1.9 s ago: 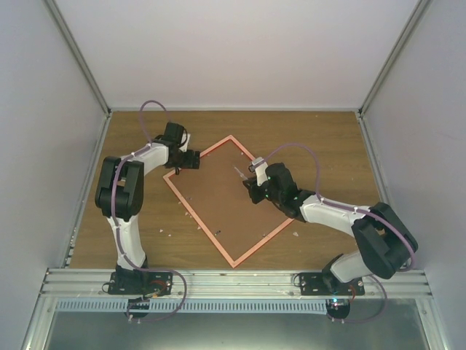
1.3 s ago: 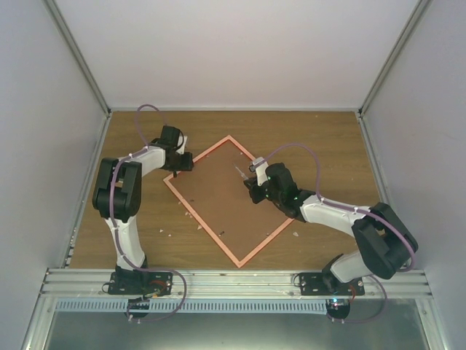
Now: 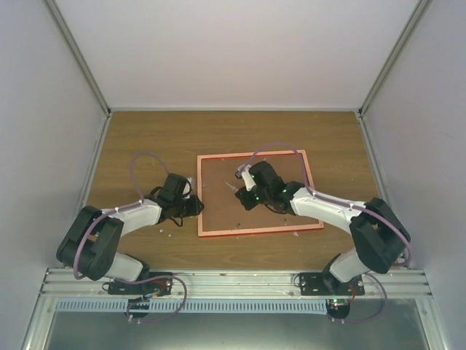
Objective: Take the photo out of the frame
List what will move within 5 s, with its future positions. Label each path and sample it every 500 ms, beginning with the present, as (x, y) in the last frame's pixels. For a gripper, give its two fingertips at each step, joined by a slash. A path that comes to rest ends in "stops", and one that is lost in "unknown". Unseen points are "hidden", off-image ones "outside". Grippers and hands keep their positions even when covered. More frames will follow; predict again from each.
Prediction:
salmon-pink picture frame: (256, 192) (256, 193) (256, 193) (256, 194) (256, 194) (256, 194) (256, 194) (253, 195) (246, 195) stops
clear-handled screwdriver: (233, 188) (225, 188) (218, 187) (215, 187) (214, 188) (214, 189) (218, 192) (225, 191) (236, 185) stops
robot's left gripper: (198, 208)/(203, 207) (193, 209)/(202, 208) (196, 205)/(203, 204) (198, 204)/(203, 204) (198, 204)/(203, 204) (198, 204)/(202, 203) (198, 204)/(202, 203) (195, 207)/(199, 205) (193, 221)/(196, 219) (192, 227)/(202, 221) (174, 183)/(194, 181)
robot's right gripper: (237, 195)/(239, 193) (227, 194)/(229, 192) (221, 193)/(223, 191) (219, 193)/(221, 192) (218, 194)/(219, 192) (218, 195)/(220, 194) (223, 199)/(225, 198) (231, 199)/(233, 198) (239, 191)/(242, 190) (243, 190)/(245, 189) (244, 194)/(246, 193)

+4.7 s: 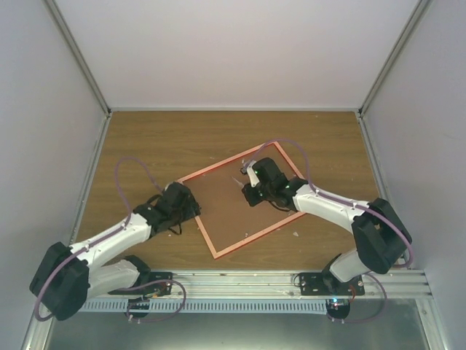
salmon-pink picture frame: (246, 195) (246, 194) (247, 193) (248, 192) (251, 189) (255, 187) (259, 187) (260, 187) (257, 187) stops
clear-handled screwdriver: (240, 184) (239, 188) (238, 188) (238, 188) (235, 190) (232, 192) (228, 201) (224, 203) (222, 204) (224, 205) (228, 203)
robot's left gripper: (181, 212)/(198, 205) (179, 176)/(199, 177) (183, 173)/(201, 176) (188, 176)/(199, 178) (189, 188)/(197, 187) (196, 206)/(203, 206) (203, 211)/(208, 211) (205, 211)/(209, 211) (203, 213)/(207, 212) stops
robot's right gripper: (244, 191)/(246, 189) (243, 195)/(245, 194) (242, 195)/(245, 193) (242, 195)/(245, 193) (242, 195)/(244, 194) (235, 199)/(237, 198) (231, 207)/(233, 206) (229, 209)/(230, 207) (227, 211)/(229, 210) (228, 212)/(230, 210) (235, 210)/(237, 209)

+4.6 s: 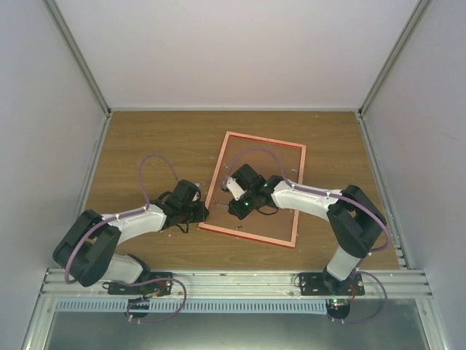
salmon-pink picture frame: (257, 187) (253, 186) (243, 187) (242, 187) (242, 187) (241, 188) (233, 193) (228, 197) stops
clear-handled screwdriver: (225, 205) (229, 202) (246, 183) (256, 180) (263, 178) (264, 177) (264, 177) (263, 178) (262, 179) (260, 180) (257, 181)
robot's left gripper: (202, 213)/(207, 212) (201, 214)/(205, 213) (195, 222)/(199, 221) (185, 213)/(200, 209) (191, 183)/(206, 179) (199, 179)/(204, 178) (190, 191)/(193, 190) (179, 212)/(181, 209) (188, 222)/(192, 217) (170, 188)/(191, 179) (162, 167)/(185, 166)
robot's right gripper: (230, 212)/(232, 210) (234, 209)/(236, 207) (249, 191)/(251, 190) (260, 187)/(263, 186) (265, 187)/(268, 186) (267, 184)/(270, 183) (265, 185)/(268, 184) (265, 186)/(267, 186) (265, 187)/(267, 186) (262, 187)/(265, 187) (259, 189)/(262, 188)

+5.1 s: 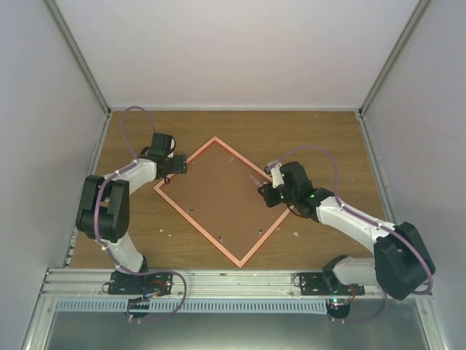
salmon-pink picture frame: (227, 196) (227, 196) (230, 194) (236, 187) (246, 185) (253, 189) (255, 192) stops
clear-handled screwdriver: (257, 182) (256, 183) (255, 183) (255, 184) (246, 187) (226, 195) (218, 199) stops
robot's left gripper: (163, 164)/(184, 164) (172, 168)/(188, 168) (175, 167)/(188, 167) (181, 172)/(187, 171) (191, 186)/(195, 185) (196, 198)/(200, 197) (199, 200)/(203, 200) stops
robot's right gripper: (259, 190)/(262, 189) (258, 191)/(261, 190) (258, 191)/(260, 191) (258, 192)/(260, 191) (250, 193)/(252, 192) (228, 201)/(230, 200) (222, 207)/(224, 205) (219, 206)/(221, 204) stops

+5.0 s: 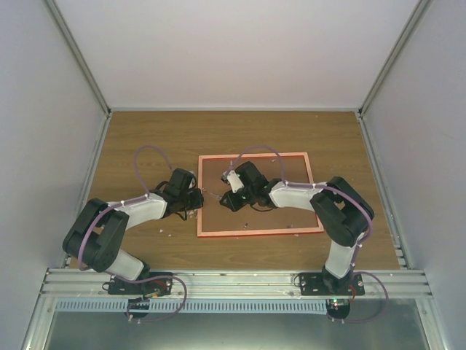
salmon-pink picture frame: (256, 193) (256, 193) (256, 193) (253, 194) (245, 194) (238, 188) (238, 188) (238, 188) (238, 189) (235, 189) (232, 189)
clear-handled screwdriver: (217, 195) (217, 193) (218, 191) (233, 183) (266, 170) (320, 165) (329, 173) stops
robot's left gripper: (199, 201)/(203, 200) (199, 201)/(203, 200) (199, 201)/(203, 200) (198, 202)/(202, 201) (186, 204)/(190, 203) (179, 204)/(185, 200) (175, 206)/(187, 200) (177, 207)/(190, 200) (172, 203)/(190, 194) (172, 161)/(193, 154) (179, 147)/(200, 144)
robot's right gripper: (221, 203)/(223, 201) (218, 202)/(220, 201) (220, 197)/(222, 196) (227, 195)/(229, 194) (265, 176)/(268, 176) (317, 169)/(320, 170) (327, 174)/(330, 176) (322, 176)/(331, 182) (292, 190)/(310, 200) (285, 199)/(304, 211) (277, 212)/(295, 223)

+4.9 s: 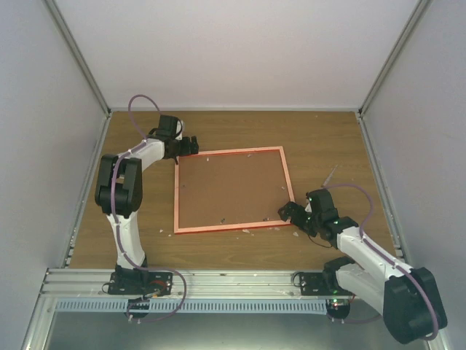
salmon-pink picture frame: (232, 189) (230, 189) (225, 194) (223, 197) (222, 197) (222, 197) (225, 195) (232, 192) (238, 192) (240, 190) (240, 184)
robot's left gripper: (177, 150)/(198, 147) (182, 145)/(203, 144) (174, 156)/(194, 152) (166, 163)/(186, 157) (166, 163)/(186, 156) (167, 163)/(186, 157) (169, 172)/(188, 166) (179, 190)/(197, 184) (183, 194)/(201, 188) (192, 206)/(211, 202) (194, 212)/(212, 208)
robot's right gripper: (279, 211)/(299, 223) (275, 211)/(294, 223) (267, 194)/(288, 203) (264, 178)/(287, 183) (258, 220)/(281, 219) (257, 240)/(279, 239) (262, 199)/(284, 202) (262, 172)/(283, 173) (276, 190)/(298, 194) (268, 177)/(289, 180) (259, 161)/(280, 161)

